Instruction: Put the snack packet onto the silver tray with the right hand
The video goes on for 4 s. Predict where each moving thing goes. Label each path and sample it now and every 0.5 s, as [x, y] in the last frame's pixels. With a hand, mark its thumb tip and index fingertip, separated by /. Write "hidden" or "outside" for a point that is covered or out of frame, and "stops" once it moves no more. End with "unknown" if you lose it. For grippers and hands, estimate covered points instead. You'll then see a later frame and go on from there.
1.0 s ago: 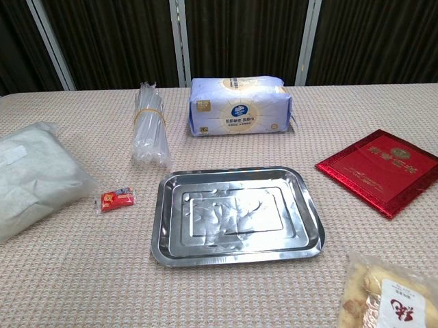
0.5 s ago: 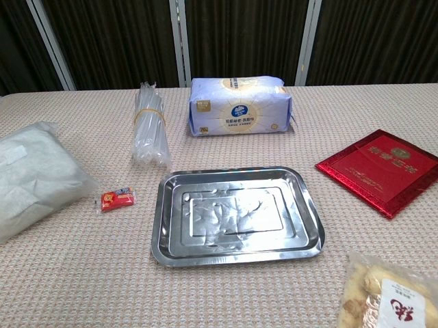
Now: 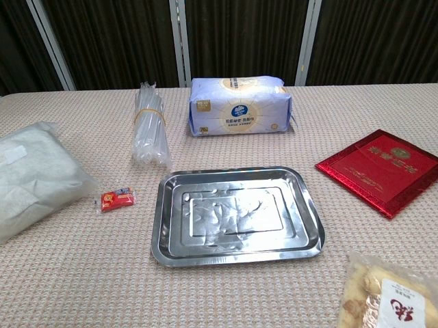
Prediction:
clear snack packet with white label: [393, 305] [393, 305] [393, 305] [393, 305] [393, 305] hidden [375, 265] [289, 214] [238, 211]
right robot hand: outside outside [436, 262]/[338, 191] [437, 308]/[334, 277] [437, 327]/[336, 311] [435, 327]/[361, 325] [415, 298]/[331, 260] [321, 241]/[255, 200] [258, 221]/[198, 179]

